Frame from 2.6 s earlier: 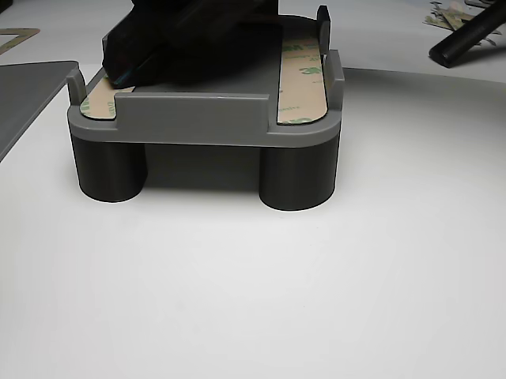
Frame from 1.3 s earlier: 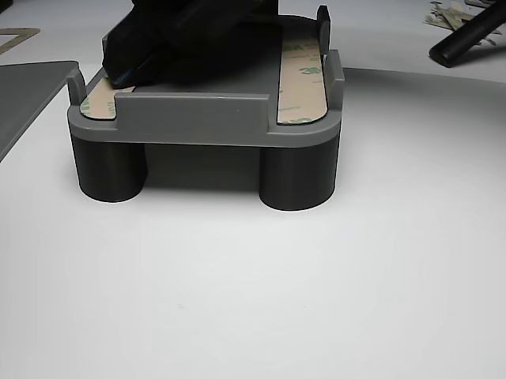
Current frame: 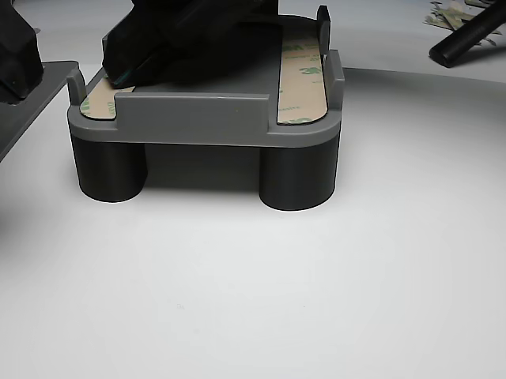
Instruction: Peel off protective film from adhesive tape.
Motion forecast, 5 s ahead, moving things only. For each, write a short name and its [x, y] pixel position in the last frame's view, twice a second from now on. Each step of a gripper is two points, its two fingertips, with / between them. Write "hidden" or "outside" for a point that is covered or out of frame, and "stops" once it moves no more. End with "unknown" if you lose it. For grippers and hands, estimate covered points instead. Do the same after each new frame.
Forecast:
left gripper: [19, 101]/[38, 82] [47, 114]/[65, 95] [75, 126]/[91, 109] [82, 132]/[97, 115] [83, 137]/[98, 121] [84, 138]/[99, 122] [85, 139]/[100, 123] stops

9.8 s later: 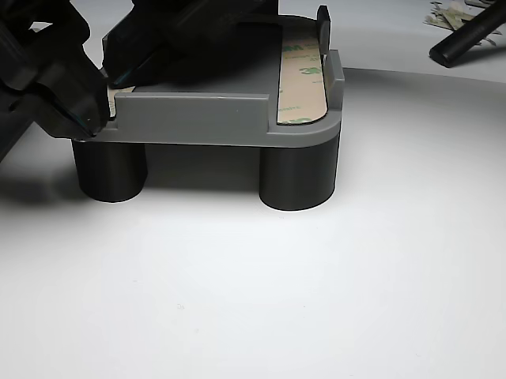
left gripper: [92, 137]/[106, 122] [89, 136]/[103, 122] [85, 136]/[100, 121] [82, 135]/[96, 121] [82, 135]/[96, 121] [81, 134]/[95, 121] [82, 132]/[95, 119] [85, 127]/[98, 114] [86, 122]/[99, 109] [88, 117]/[101, 104] [92, 113]/[106, 100]

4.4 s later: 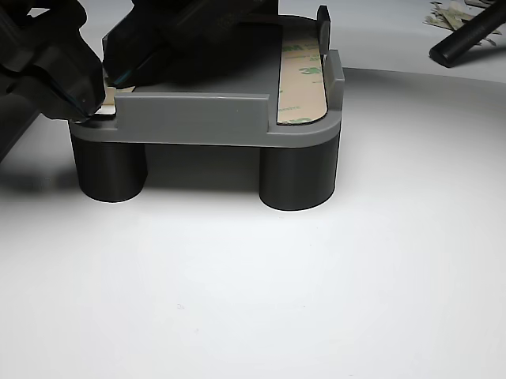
left gripper: [87, 118]/[100, 105] [92, 112]/[105, 99] [94, 117]/[107, 105] [97, 123]/[109, 111] [95, 119]/[107, 108] [91, 110]/[103, 99] [86, 101]/[99, 90] outside outside outside outside

